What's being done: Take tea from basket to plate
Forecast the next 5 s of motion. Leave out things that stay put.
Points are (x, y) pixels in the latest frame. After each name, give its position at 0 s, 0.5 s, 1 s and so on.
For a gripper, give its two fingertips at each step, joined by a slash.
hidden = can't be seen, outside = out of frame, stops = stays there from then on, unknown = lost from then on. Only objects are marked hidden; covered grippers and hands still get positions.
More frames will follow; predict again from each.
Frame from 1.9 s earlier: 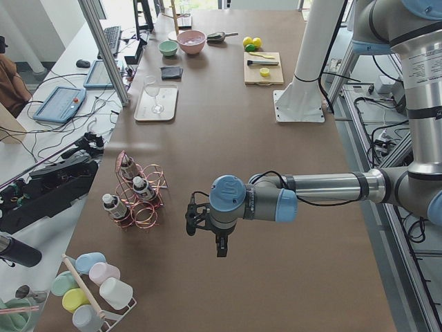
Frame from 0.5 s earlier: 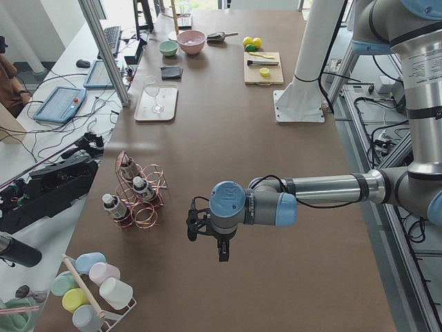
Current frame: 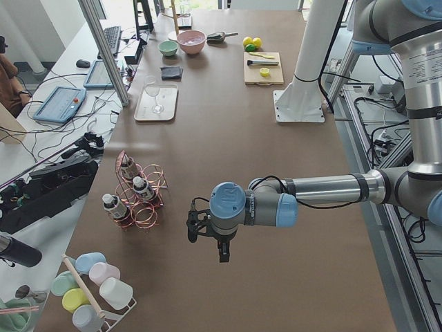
robot's left gripper: (223, 256)/(222, 229) (222, 255)/(222, 228) (222, 255)/(222, 229) (222, 255)/(222, 228) (222, 254)/(222, 228) (222, 254)/(222, 227) (217, 237)/(210, 212) (193, 211)/(178, 190) (166, 190)/(147, 174) (144, 171)/(120, 161) (137, 169)/(112, 163)

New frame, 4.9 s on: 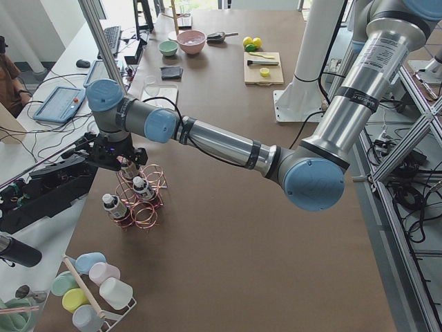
copper wire basket: (140, 194) (140, 194) (140, 194) (140, 194) (140, 194) (151, 182) (166, 166) (182, 149) (195, 129) (209, 109) (220, 93)
tea bottle with white cap: (131, 171) (131, 171) (131, 171) (131, 171) (131, 171) (141, 160) (156, 144) (172, 128) (185, 110) (198, 92) (209, 79)
tea bottle with white cap: (146, 191) (146, 191) (146, 191) (146, 191) (145, 191) (156, 179) (172, 162) (188, 144) (202, 125) (216, 105) (227, 90)
tea bottle with white cap: (117, 209) (117, 209) (117, 209) (117, 209) (117, 209) (128, 197) (146, 178) (164, 160) (180, 139) (197, 119) (210, 103)
robot's left gripper: (139, 168)/(114, 161) (133, 170)/(107, 165) (131, 167)/(106, 163) (130, 169)/(109, 164) (124, 169)/(115, 167) (119, 166)/(113, 165) (129, 146)/(122, 144) (163, 114)/(158, 112) (187, 87)/(182, 86) (206, 74)/(201, 74) (218, 62)/(214, 61)
robot's right gripper: (228, 10)/(228, 3) (229, 11)/(229, 4) (230, 11)/(229, 5) (230, 11)/(229, 5) (229, 11)/(228, 6) (227, 14)/(225, 9) (220, 19)/(216, 16) (214, 23)/(206, 23) (216, 27)/(205, 30) stops

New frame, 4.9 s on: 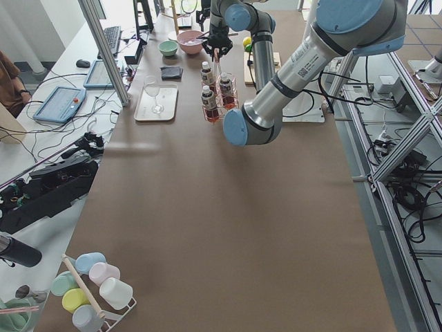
tea bottle with white cap: (208, 79) (212, 78) (216, 78) stops
robot's left gripper: (216, 64)/(212, 63) (223, 60)/(219, 60) (225, 61)/(220, 61) stops
robot's right gripper: (217, 30)/(203, 32) (218, 28)/(203, 30) (220, 28)/(204, 30) (218, 31)/(203, 32) (213, 39)/(199, 39) (212, 39)/(198, 38) (213, 43)/(199, 42) (215, 44)/(200, 44) (221, 47)/(206, 47) (235, 59)/(219, 62) (226, 58)/(210, 57)

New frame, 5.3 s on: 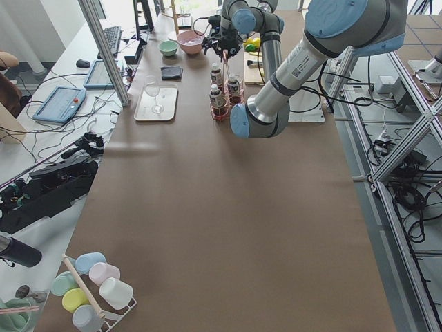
copper wire basket: (227, 93) (227, 93) (227, 93) (226, 93) (225, 93) (224, 93) (224, 93) (221, 92) (215, 91) (190, 118) (161, 148)
tea bottle with white cap: (217, 80) (217, 80) (217, 80) (215, 74) (212, 68) (209, 61) (200, 50) (183, 54) (162, 62) (161, 68) (162, 73)
tea bottle with white cap: (233, 91) (233, 91) (233, 91) (233, 91) (232, 91) (232, 91) (232, 90) (228, 90) (224, 89) (198, 115) (169, 144)
tea bottle with white cap: (218, 102) (218, 102) (218, 102) (218, 102) (218, 102) (217, 102) (216, 102) (211, 101) (205, 101) (176, 128) (144, 160)
robot's left gripper: (226, 63)/(221, 63) (226, 63)/(221, 63) (226, 63)/(221, 63) (225, 63)/(221, 63) (225, 63)/(221, 63) (225, 64)/(221, 63) (225, 63)/(220, 62) (221, 60)/(216, 59) (216, 60)/(211, 59) (203, 75)/(198, 74) (155, 106)/(149, 106)
robot's right gripper: (221, 55)/(206, 54) (225, 65)/(209, 64) (224, 68)/(209, 66) (221, 69)/(211, 69) (216, 65)/(210, 65) (207, 44)/(201, 44) (190, 29)/(184, 29) (167, 35)/(163, 33) (156, 49)/(153, 46) (154, 59)/(151, 55) (157, 62)/(154, 59)

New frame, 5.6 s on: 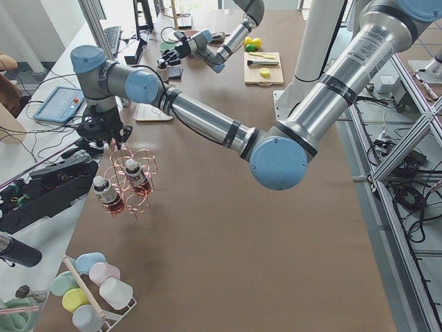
copper wire basket: (129, 182) (130, 191) (130, 201) (126, 203) stops
tea bottle with white cap: (137, 177) (138, 187) (138, 197) (136, 197) stops
tea bottle with white cap: (108, 194) (109, 206) (109, 217) (105, 216) stops
robot's left gripper: (112, 165)/(106, 164) (108, 177)/(101, 176) (108, 177)/(102, 176) (109, 179)/(103, 178) (118, 176)/(95, 172) (126, 169)/(100, 163) (166, 187)/(145, 173) (187, 219)/(177, 197) (199, 238)/(199, 213) (199, 241)/(201, 216) (197, 237)/(201, 212)
robot's right gripper: (161, 66)/(158, 63) (163, 67)/(158, 61) (159, 57)/(149, 49) (159, 49)/(149, 42) (170, 43)/(163, 38) (193, 40)/(188, 34) (215, 27)/(211, 22) (222, 16)/(220, 11) (221, 10)/(220, 5) stops

